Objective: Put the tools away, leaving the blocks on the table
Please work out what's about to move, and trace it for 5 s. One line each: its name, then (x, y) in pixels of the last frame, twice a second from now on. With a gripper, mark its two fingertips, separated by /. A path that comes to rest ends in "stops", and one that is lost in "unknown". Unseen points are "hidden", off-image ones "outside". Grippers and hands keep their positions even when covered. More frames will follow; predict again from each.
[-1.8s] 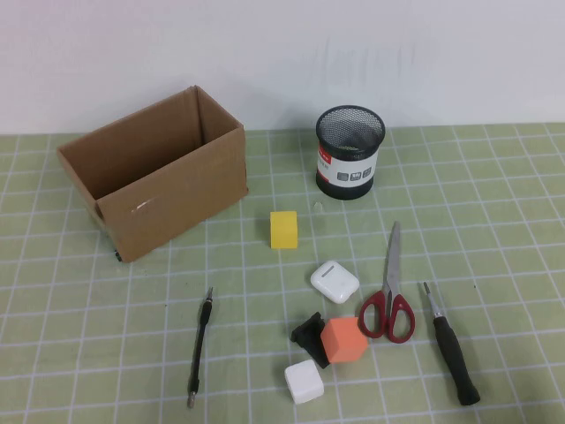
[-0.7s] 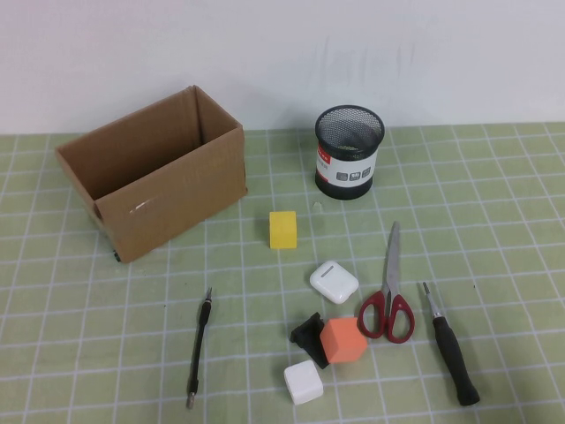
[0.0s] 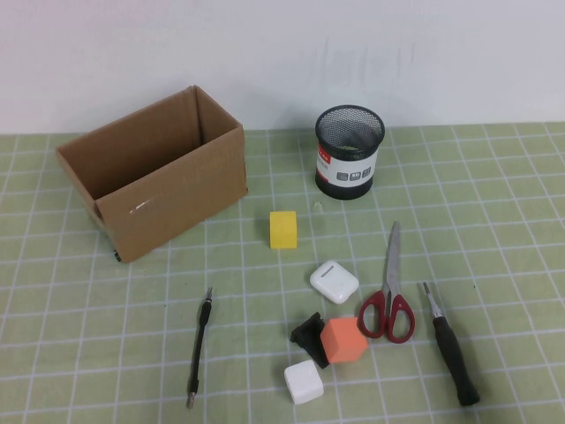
thick black-handled screwdriver: (450, 348) (450, 348) (450, 348) (450, 348) (450, 348) (450, 348) (447, 347) (448, 344) (427, 184) (405, 64) (345, 101)
robot's right gripper: outside outside outside outside (457, 288)/(482, 283) (441, 330)/(465, 325) (436, 333)/(460, 328) (436, 330)/(447, 328) (416, 172)/(427, 170) (396, 52)/(408, 50) (336, 84)/(346, 79)

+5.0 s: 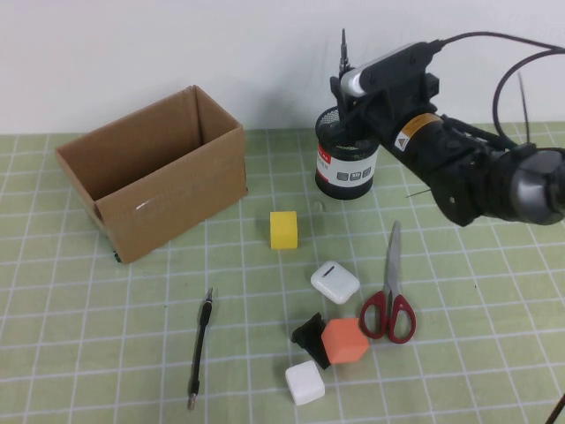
thick black-handled screwdriver: (345, 101) (344, 124) (339, 131) (336, 135) (336, 135) (336, 135) (336, 135) hidden hidden hidden (336, 135)
red-handled scissors: (389, 293) (389, 293) (389, 293) (389, 294) (389, 293) (389, 284) (362, 221) (275, 108) (198, 66) (171, 84) (170, 143)
robot's right gripper: (336, 84)/(346, 79) (338, 93)/(355, 86) (372, 120)/(390, 114) (378, 258)/(398, 259) (390, 277)/(408, 278) (390, 274)/(394, 274) (375, 200)/(379, 200) (266, 86)/(270, 84) (183, 25)/(187, 22) (162, 85)/(165, 81) (151, 105)/(159, 91)

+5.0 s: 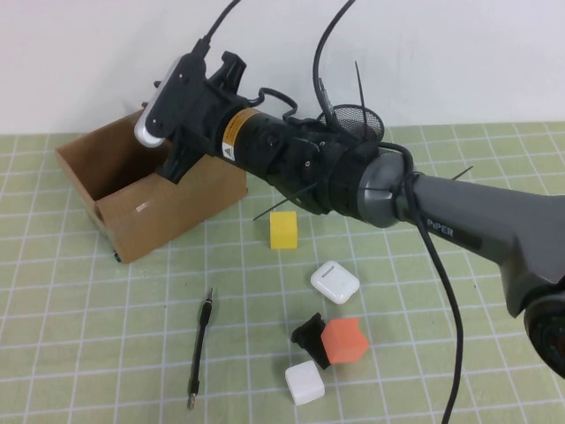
robot's right gripper: (151, 105)/(159, 91) (185, 78)/(196, 61) outside (529, 39)/(529, 39) outside outside outside outside stops

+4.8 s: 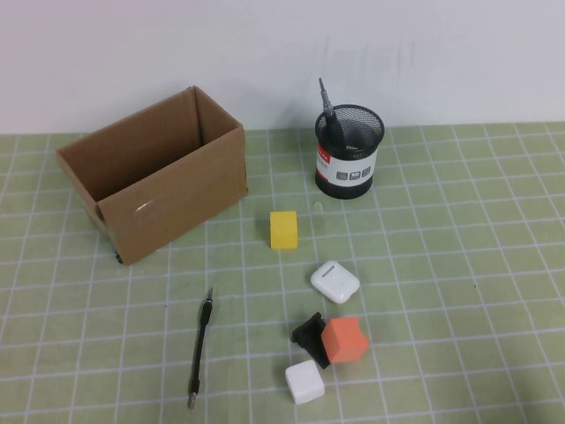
thin black screwdriver shaft: (200, 347) (200, 347) (200, 347) (200, 347) (200, 347) (200, 347) (200, 347) (198, 346) (204, 324) (266, 222) (318, 97)
robot's left gripper: outside outside outside outside (142, 268)/(142, 268) (188, 300)/(207, 302) (186, 307)/(209, 313) (192, 313)/(215, 316) (204, 308)/(209, 309) (286, 182)/(291, 183) (318, 25)/(323, 27)

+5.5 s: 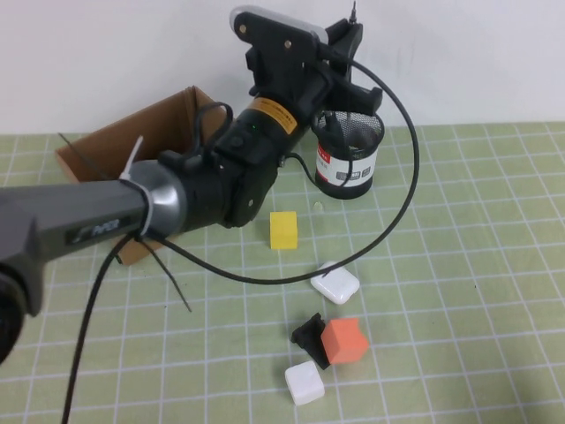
thin black screwdriver shaft: (350, 76) (348, 112) (336, 137) stops
robot's left gripper: (352, 31)/(357, 32) (355, 63)/(360, 65) (334, 70)/(350, 74) (333, 46)/(341, 48) (246, 91)/(247, 91) (101, 172)/(101, 173) (53, 225)/(54, 225) (48, 222)/(48, 222) outside outside outside

